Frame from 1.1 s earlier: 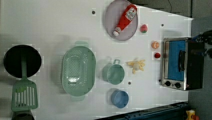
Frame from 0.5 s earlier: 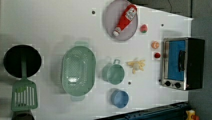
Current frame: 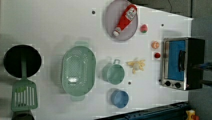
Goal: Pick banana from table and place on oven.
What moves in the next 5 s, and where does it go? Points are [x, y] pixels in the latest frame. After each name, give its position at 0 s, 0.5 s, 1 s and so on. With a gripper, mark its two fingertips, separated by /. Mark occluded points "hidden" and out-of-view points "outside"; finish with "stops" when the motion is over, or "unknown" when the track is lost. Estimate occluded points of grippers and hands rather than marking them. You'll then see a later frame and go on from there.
peeled toy banana: [136, 66] [136, 66] [136, 66] [136, 66] [137, 65] [147, 64] [169, 64] [187, 64] [198, 65] [210, 66] [209, 65]
black robot gripper: [192, 67]/[199, 82] [169, 65]/[177, 78] [146, 63]/[154, 74] [132, 63]/[140, 73] [132, 64]/[137, 70] [142, 63]/[147, 67] [164, 63]/[168, 67] [181, 63]/[186, 67] [193, 64]/[198, 68] [204, 65]/[209, 69] [205, 64]/[210, 68]

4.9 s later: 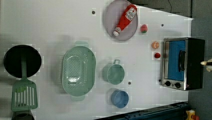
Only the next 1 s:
peeled toy banana: [210, 65] [203, 66] [198, 66]
black robot gripper: [205, 64]/[210, 68] [202, 63]/[208, 68] [202, 60]/[210, 71]

